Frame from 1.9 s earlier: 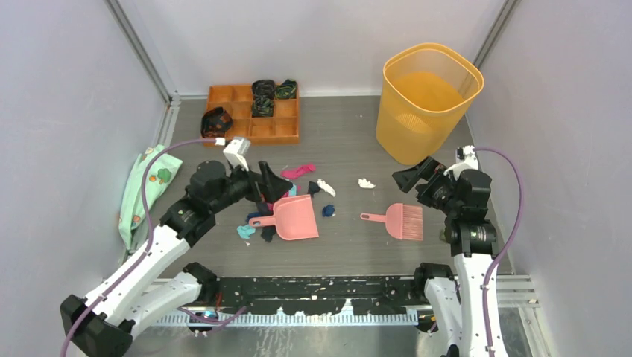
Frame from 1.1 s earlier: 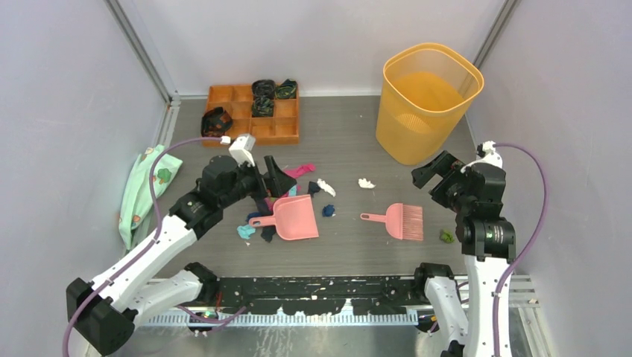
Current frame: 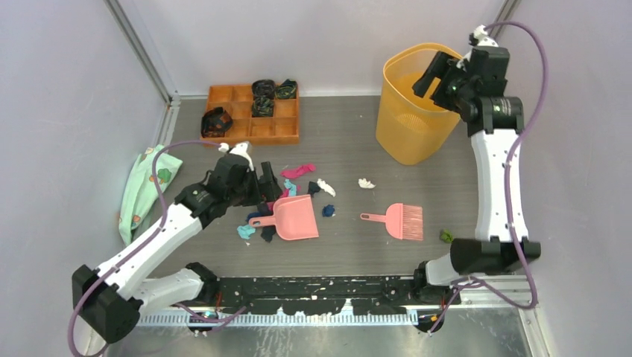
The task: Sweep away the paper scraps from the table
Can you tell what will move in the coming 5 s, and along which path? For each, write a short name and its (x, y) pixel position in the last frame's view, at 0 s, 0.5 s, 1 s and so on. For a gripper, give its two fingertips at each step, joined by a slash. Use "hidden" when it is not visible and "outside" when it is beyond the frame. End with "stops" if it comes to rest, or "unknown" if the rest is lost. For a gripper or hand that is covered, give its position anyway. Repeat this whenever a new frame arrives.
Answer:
yellow waste bin: (428, 104) (428, 104) (432, 112) (426, 116) (376, 109) (354, 111) (343, 112) stops
robot's left gripper: (255, 195)/(281, 191) (267, 181)/(293, 179) (264, 182)/(290, 180) (266, 185)/(291, 183) (266, 186)/(292, 183) (266, 189)/(291, 186) (267, 190)/(292, 187) (267, 190)/(292, 187) (266, 190)/(292, 187) (261, 183)/(288, 180) (261, 195)/(287, 193)
robot's right gripper: (415, 86)/(442, 97) (396, 88)/(424, 90) (401, 100)/(403, 100) (381, 102)/(384, 102) (328, 109)/(330, 108) (308, 118)/(310, 117) (296, 123)/(311, 115) (295, 127)/(311, 117) (317, 89)/(349, 79) (383, 142)/(411, 150) (382, 209)/(401, 233)

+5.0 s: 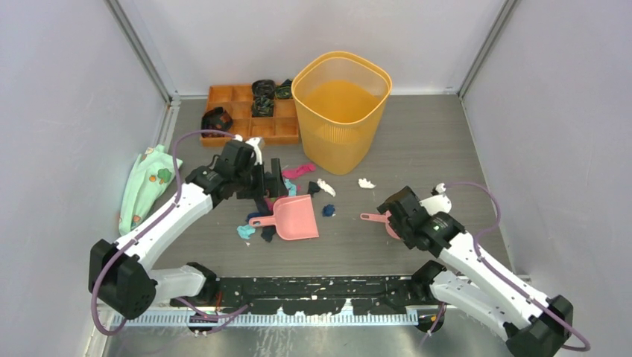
pink hand brush: (395, 221) (395, 221) (395, 221) (397, 218) (390, 219) (381, 213) (355, 211) (337, 209) (327, 204) (320, 204) (314, 213)
robot's left gripper: (261, 194)/(287, 192) (261, 198)/(287, 196) (261, 201)/(287, 199) (263, 203)/(289, 200) (264, 204)/(289, 201) (264, 205)/(289, 202) (264, 207)/(289, 204) (264, 207)/(290, 204) (278, 211)/(302, 209) (277, 208)/(300, 206) (290, 221)/(307, 216)
robot's right gripper: (383, 209)/(402, 232) (371, 206)/(381, 231) (372, 209)/(379, 233) (374, 218)/(376, 225) (373, 223)/(375, 227) (373, 231)/(379, 235) (354, 240)/(360, 240) (341, 240)/(347, 238) (327, 237)/(333, 234) (339, 227)/(346, 224) (343, 235)/(350, 232)

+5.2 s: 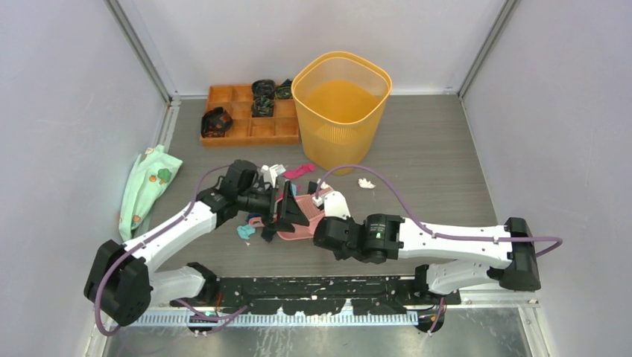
pink hand brush: (311, 217) (307, 229) (314, 223) (311, 204) (299, 184) (295, 185) (295, 188) stops
robot's left gripper: (295, 230)/(309, 223) (301, 232)/(310, 225) (310, 235)/(311, 235) (308, 216)/(308, 215) (295, 188)/(295, 187) (289, 192)/(289, 192) (290, 194)/(290, 194) (293, 196)/(293, 196) stops
robot's right gripper: (335, 245)/(341, 241) (326, 256)/(331, 251) (330, 254)/(335, 249) (372, 214)/(390, 216) (358, 205)/(370, 209) (326, 182)/(342, 186) (327, 167)/(338, 175) (323, 174)/(329, 180) (325, 178)/(331, 185) (332, 184)/(337, 191) (323, 182)/(326, 188)

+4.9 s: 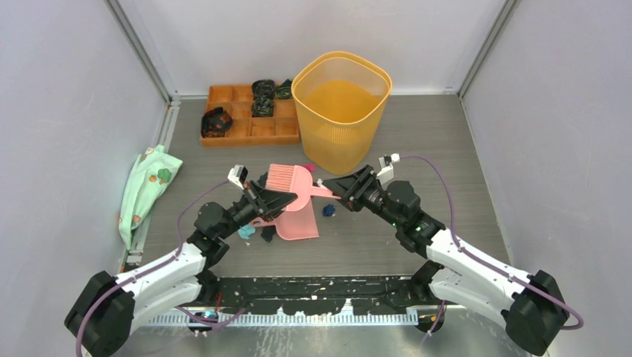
pink hand brush: (299, 188) (299, 188) (299, 189) (305, 192) (318, 196) (361, 189) (360, 200) (360, 203) (355, 204) (351, 205) (350, 208)
robot's left gripper: (297, 195)/(297, 194) (298, 195)/(297, 194) (297, 196)/(297, 195) (299, 196)/(299, 195) (301, 204)/(298, 191) (268, 215)/(280, 205) (254, 250)/(271, 238) (254, 240)/(267, 225) (263, 230)/(273, 217) (264, 224)/(273, 213) (267, 222)/(274, 212)
robot's right gripper: (323, 183)/(327, 189) (323, 183)/(325, 188) (323, 186)/(324, 190) (322, 187)/(323, 189) (339, 192)/(340, 193) (380, 189)/(382, 190) (377, 198)/(379, 199) (375, 199)/(378, 200) (370, 198)/(373, 199) (364, 199)/(367, 200) (363, 201)/(366, 202)

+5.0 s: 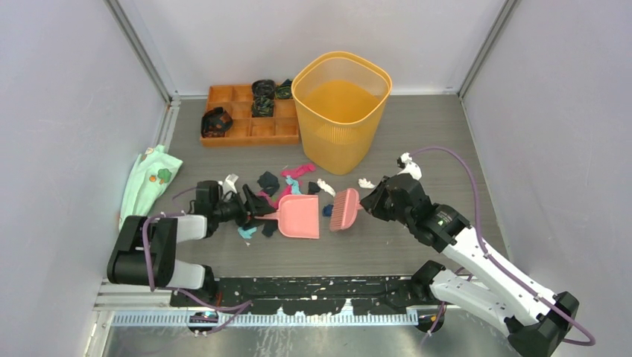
pink hand brush: (350, 208) (347, 210) (354, 197) (295, 195) (275, 207) (301, 216) (318, 212) (331, 204) (360, 212) (336, 213) (334, 216)
pink dustpan: (291, 216) (295, 215) (291, 199) (245, 212) (229, 220) (247, 228) (270, 225) (279, 224) (285, 226) (288, 223) (290, 222)
light blue paper scrap: (246, 233) (249, 231) (249, 231) hidden hidden (276, 231) (300, 232) (308, 233) (313, 233) (307, 233) (297, 234)
long black paper scrap: (270, 228) (271, 227) (271, 224) (272, 222) (273, 214) (279, 216) (303, 220) (313, 221) (314, 220) (308, 221) (302, 221)
crumpled magenta paper scrap: (275, 199) (276, 198) (276, 202) (270, 200) (284, 200) (287, 203) (304, 209) hidden (311, 212) (302, 212) (295, 211)
twisted light blue paper scrap: (293, 185) (293, 184) hidden (303, 195) (300, 193) (305, 186) (322, 183) (324, 183) (323, 183) (316, 183) hidden
crumpled black paper scrap: (268, 183) (268, 183) (268, 183) (268, 183) (269, 183) (285, 187) (307, 192) hidden (307, 192) stops
small black paper scrap: (313, 187) (313, 187) hidden hidden hidden (319, 184) (333, 177) (333, 177) (333, 177) hidden hidden
long white paper scrap: (326, 186) (326, 186) (326, 186) hidden hidden hidden (343, 177) hidden (343, 177) hidden hidden
robot's left gripper: (268, 219)/(275, 209) (275, 212)/(277, 210) (270, 197)/(272, 196) (228, 212)/(231, 211) (212, 223)/(216, 221) (229, 223)/(232, 221) (253, 222)/(255, 220) (261, 226)/(263, 225) (263, 229)/(265, 227) (265, 226)/(267, 225) (268, 224)/(269, 223)
robot's right gripper: (362, 202)/(365, 203) (359, 203)/(362, 204) (369, 192)/(372, 193) (309, 185)/(311, 186) (282, 197)/(284, 198) (325, 204)/(328, 205) (328, 203)/(330, 203) (370, 195)/(373, 195) (366, 198)/(370, 197) (325, 199)/(329, 198) (327, 200)/(331, 200)

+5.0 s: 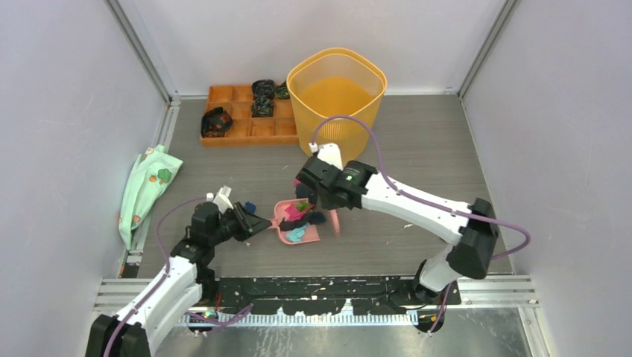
pink hand brush: (334, 216) (372, 215) (378, 217) (390, 215) (391, 217) (390, 215) (389, 216) (387, 216) (344, 193) (317, 180) (325, 191)
pink dustpan: (290, 222) (295, 215) (297, 200) (300, 173) (311, 128) (321, 80) (314, 74) (311, 80) (290, 85) (273, 117) (270, 177)
light blue paper scrap: (296, 234) (301, 227) (304, 214) (304, 190) (311, 144) (320, 96) (315, 87) (325, 98) hidden hidden hidden
long black paper scrap: (301, 221) (307, 214) (309, 198) (312, 174) (323, 130) (334, 86) (330, 81) hidden hidden hidden hidden
crumpled magenta paper scrap: (294, 211) (303, 204) (306, 190) (308, 165) (318, 119) (330, 75) (332, 74) hidden hidden hidden hidden
long magenta paper scrap: (305, 176) (307, 173) (307, 173) hidden (307, 175) (307, 174) (307, 174) (307, 174) hidden hidden (329, 176)
crumpled black paper scrap: (305, 191) (307, 191) hidden hidden (308, 194) (308, 194) (308, 194) (308, 194) (308, 195) (314, 198) (328, 204)
green paper scrap: (302, 206) (309, 197) (313, 182) (315, 155) (323, 110) (335, 68) (336, 74) hidden hidden hidden hidden
robot's left gripper: (268, 224)/(270, 223) (271, 220)/(272, 218) (272, 209)/(273, 208) (270, 184)/(270, 182) (277, 138)/(277, 136) (295, 68)/(295, 65) (287, 74)/(290, 71) (288, 75)/(291, 74) (267, 60)/(268, 59) (242, 148)/(244, 147) (248, 186)/(250, 185)
robot's right gripper: (332, 200)/(335, 199) (373, 201)/(377, 200) (377, 202)/(381, 202) (394, 199)/(398, 199) (395, 202)/(399, 203) (396, 203)/(399, 203) (394, 204)/(398, 205) (392, 205)/(396, 205) (367, 183)/(370, 184) (314, 171)/(316, 173) (334, 188)/(336, 190)

